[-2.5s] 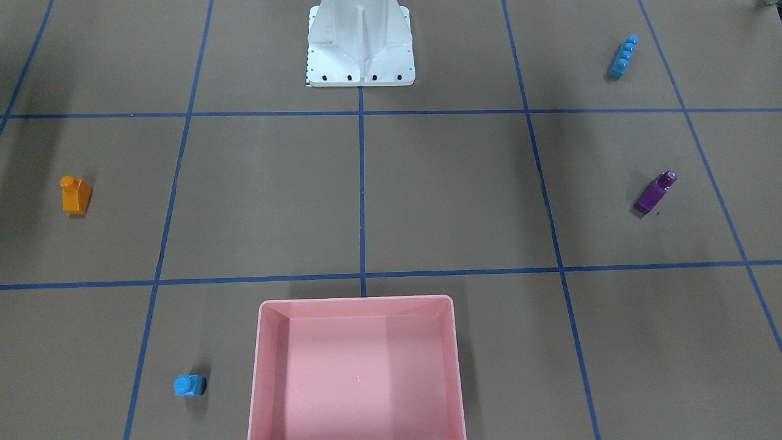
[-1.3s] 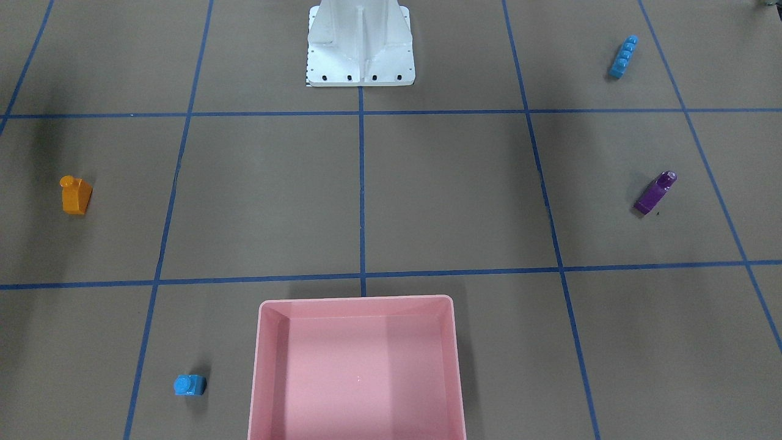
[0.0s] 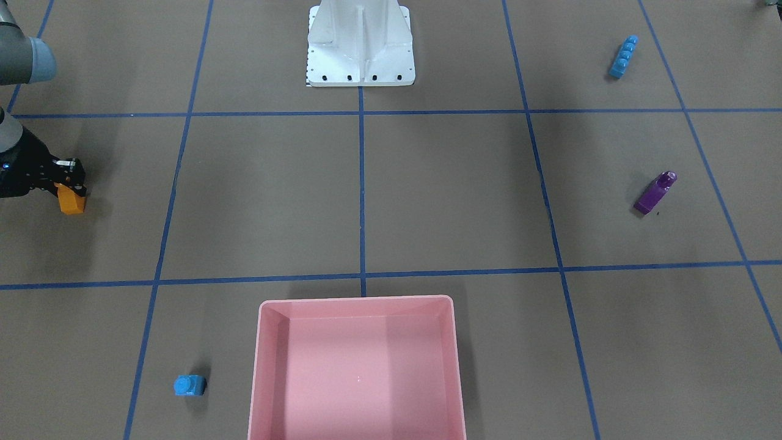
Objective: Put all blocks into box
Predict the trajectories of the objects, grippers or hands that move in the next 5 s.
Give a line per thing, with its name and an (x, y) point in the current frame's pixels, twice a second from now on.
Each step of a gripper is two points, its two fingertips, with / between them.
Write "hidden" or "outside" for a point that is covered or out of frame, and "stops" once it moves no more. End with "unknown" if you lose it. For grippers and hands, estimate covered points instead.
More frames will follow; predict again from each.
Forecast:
orange block: (71, 197) (115, 246) (160, 295) (209, 342) (276, 377) (299, 384) stops
purple block: (655, 193) (655, 193) (655, 193) (655, 193) (655, 193) (655, 193) (655, 193) (655, 193) (655, 193) (652, 199) (642, 219)
robot's left gripper: outside outside outside outside outside outside outside/(746, 178) (716, 196)/(678, 170) (686, 193)/(654, 167) (669, 194)/(655, 182) (670, 196)/(657, 187)
robot's right gripper: (86, 194)/(60, 196) (91, 203)/(75, 205) (136, 265)/(117, 267) (233, 344)/(212, 343) (295, 373)/(272, 371) (318, 370)/(261, 366) (275, 362)/(216, 358) (160, 308)/(100, 311) (109, 278)/(50, 283) stops

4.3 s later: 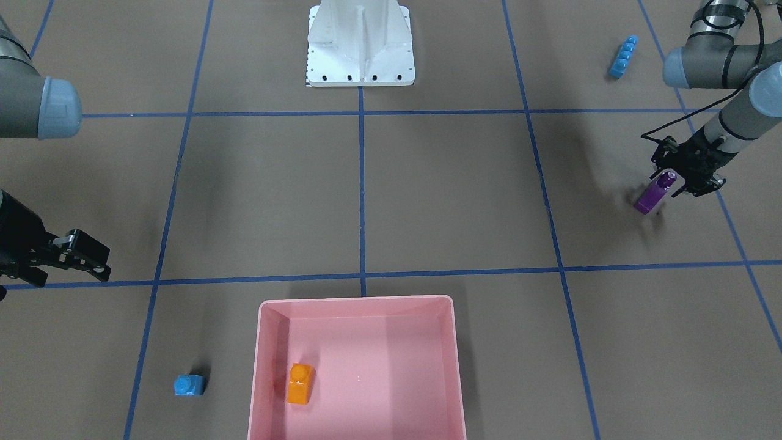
purple block: (655, 193) (645, 213) (635, 232) (557, 292) (471, 328) (411, 339) stops
robot's left gripper: (674, 196)/(653, 178) (668, 193)/(656, 183) (651, 216)/(635, 211) (571, 272)/(553, 271) (467, 315)/(446, 315) (420, 318)/(400, 318) (424, 321)/(405, 321) (438, 321)/(392, 321) (439, 320)/(386, 319) (434, 318)/(381, 317) (432, 317)/(379, 315)
robot's right gripper: (107, 277)/(48, 282) (106, 278)/(47, 284) (104, 285)/(46, 289) (108, 296)/(51, 301) (114, 303)/(57, 307) (115, 304)/(58, 308) (119, 302)/(62, 307) (119, 303)/(62, 307) (145, 346)/(87, 351) (199, 387)/(143, 388) (211, 387)/(164, 387)

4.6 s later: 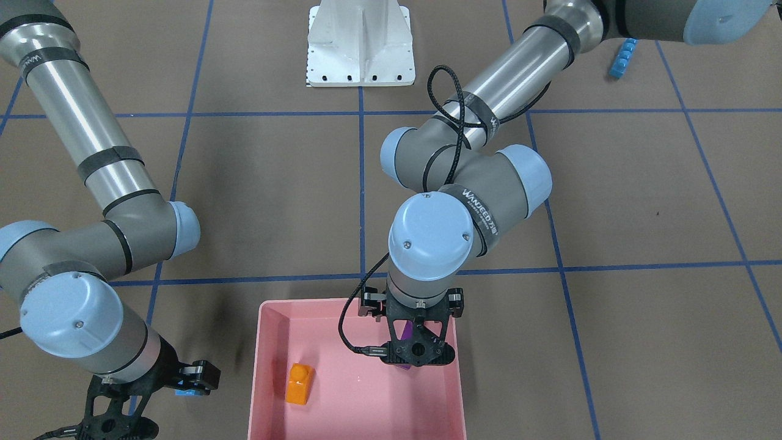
small blue block: (188, 386) (182, 399) (176, 412) (170, 425) (251, 394) (339, 359) (357, 345) (362, 342) stops
robot's left gripper: (434, 318)/(381, 316) (431, 317)/(378, 315) (430, 317)/(377, 314) (442, 319)/(389, 313) (548, 345)/(494, 329) (588, 352)/(534, 334) (588, 351)/(533, 333) (589, 347)/(535, 329) (635, 278)/(585, 263) (666, 187)/(621, 176) (644, 131)/(606, 118)
robot's right gripper: (206, 389)/(152, 390) (211, 386)/(168, 386) (200, 387)/(181, 387) (182, 422)/(160, 419) (278, 401)/(255, 396) (355, 363)/(334, 361) (368, 350)/(345, 349) (376, 354)/(329, 350) (325, 327)/(265, 322) (189, 253)/(128, 254) (64, 158)/(4, 163)

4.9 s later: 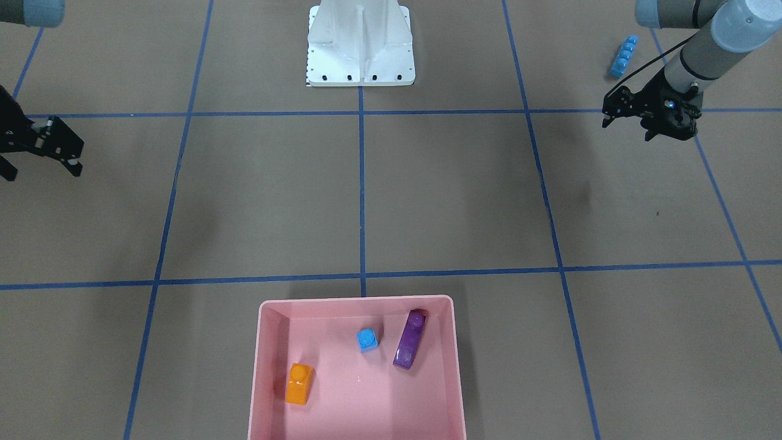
long blue block: (624, 57) (624, 57) (624, 57) (624, 58) (623, 58) (622, 59) (606, 79) (589, 101) (537, 160) (470, 234) (430, 307)
robot's left gripper: (645, 140)/(606, 127) (655, 99)/(619, 85) (651, 77)/(617, 64) (638, 69)/(607, 55) (637, 71)/(606, 57) (626, 69)/(613, 62) (615, 68)/(603, 63) (592, 106)/(578, 101) (537, 167)/(520, 162) (467, 245)/(448, 239) (428, 311)/(406, 304)
robot's right gripper: (80, 175)/(20, 179) (41, 131)/outside (37, 121)/outside (38, 119)/outside (38, 119)/outside (39, 119)/outside (40, 126)/outside (49, 152)/outside (56, 173)/outside stops

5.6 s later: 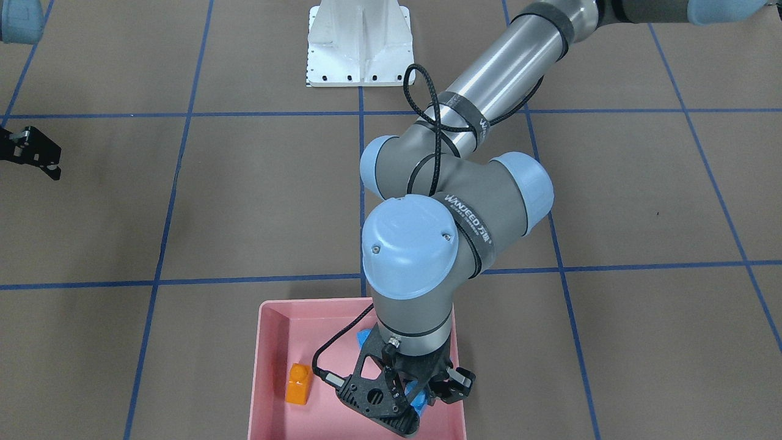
robot's left gripper: (431, 396)/(409, 386) (419, 396)/(390, 378) (419, 394)/(370, 360) (475, 370)/(419, 335) (599, 361)/(542, 325) (693, 361)/(635, 320) (702, 342)/(644, 302) (698, 329)/(640, 288) stops
robot's right gripper: (57, 176)/outside (57, 177)/outside (42, 174)/outside outside outside outside outside outside outside outside outside

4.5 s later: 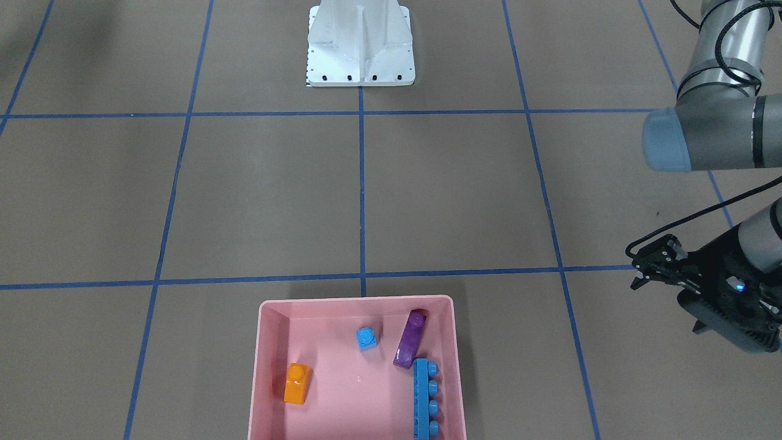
green block: hidden hidden hidden hidden hidden hidden (187, 345) (235, 343) (292, 341) (311, 341) (304, 342)
robot's left gripper: (694, 327)/(636, 287) (693, 327)/(636, 286) (694, 326)/(637, 286) (697, 321)/(641, 283) (706, 318)/(649, 282) (739, 307)/(678, 282) (741, 307)/(680, 283) (739, 306)/(678, 284) (737, 306)/(676, 284) (728, 305)/(668, 284) (718, 305)/(659, 283)
robot's right gripper: outside outside outside outside outside outside (156, 341)/(135, 342) (275, 364)/(256, 358) (313, 349)/(298, 339) (317, 346)/(304, 332) (329, 352)/(297, 320)

